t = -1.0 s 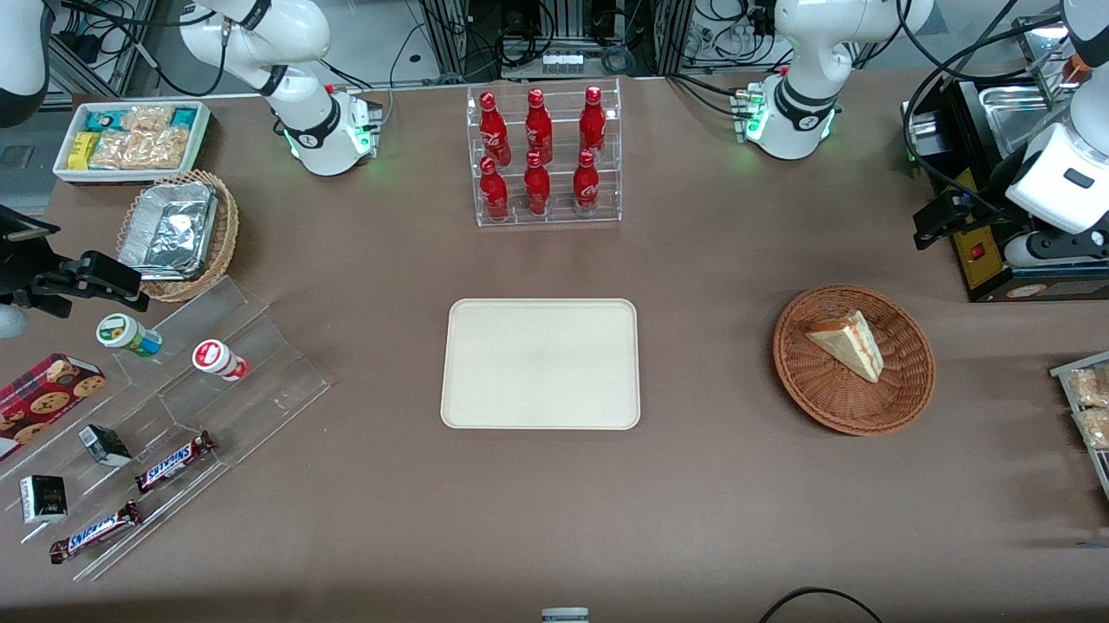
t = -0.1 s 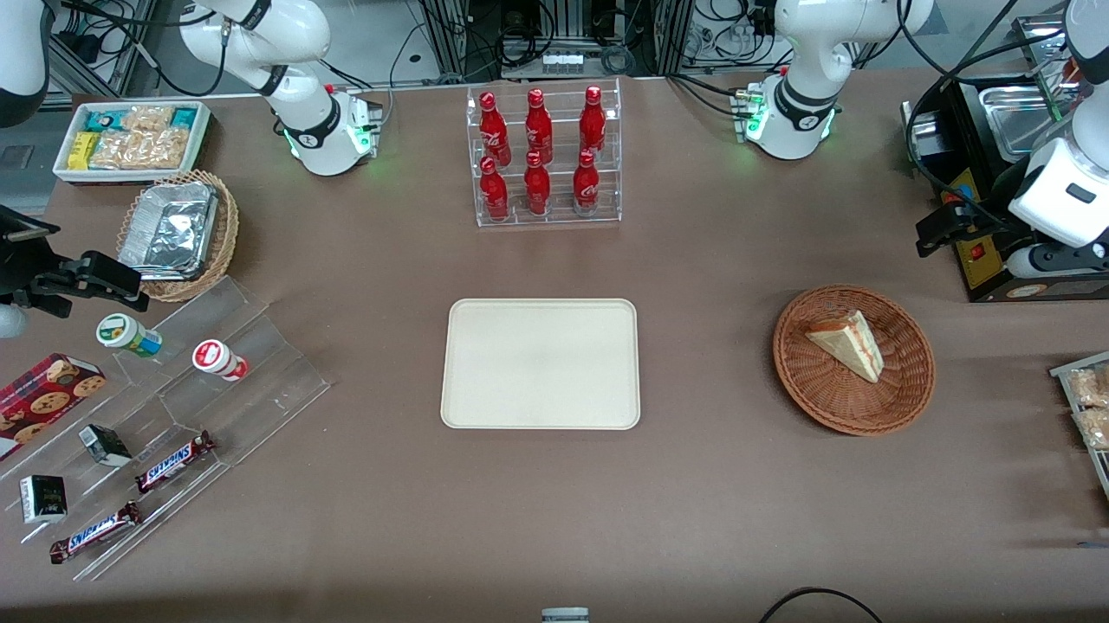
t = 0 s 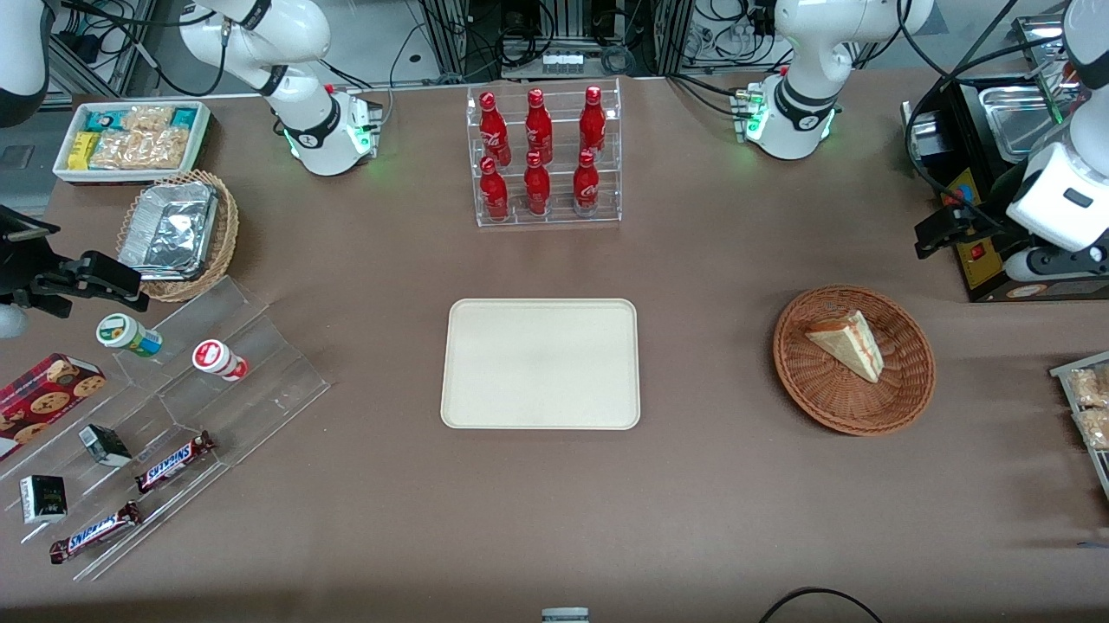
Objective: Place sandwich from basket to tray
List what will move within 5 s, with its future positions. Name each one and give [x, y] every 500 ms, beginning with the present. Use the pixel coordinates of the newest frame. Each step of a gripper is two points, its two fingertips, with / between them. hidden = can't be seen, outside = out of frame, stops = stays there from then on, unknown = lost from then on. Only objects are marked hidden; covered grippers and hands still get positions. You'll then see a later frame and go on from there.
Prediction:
triangular sandwich: [849, 344] [849, 344] [849, 344] [849, 344] [849, 344] [849, 344] [857, 338] [772, 350] [682, 362] [606, 361] [595, 367]
gripper: [922, 252]/[992, 245] [945, 279]/[1007, 264] [901, 313]/[947, 285] [867, 332]/[898, 298] [852, 349]/[879, 315] [826, 354]/[850, 326] [842, 334]/[853, 323] [808, 329]/[824, 320] [672, 341]/[689, 338] [596, 341]/[614, 341] [589, 354]/[608, 355]

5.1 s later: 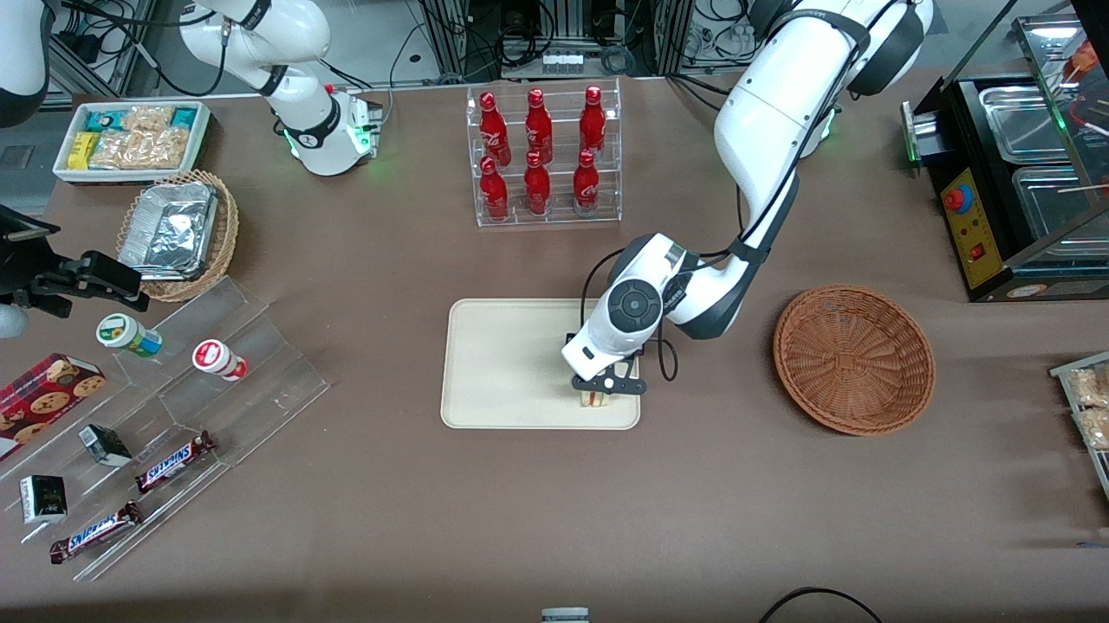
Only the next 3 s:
gripper: [588, 354]/[609, 356] [579, 357]/[627, 357] [679, 357]/[734, 345] [789, 351]/[847, 336] [871, 284]/[936, 278] [904, 245]/[976, 243] [894, 244]/[968, 243]

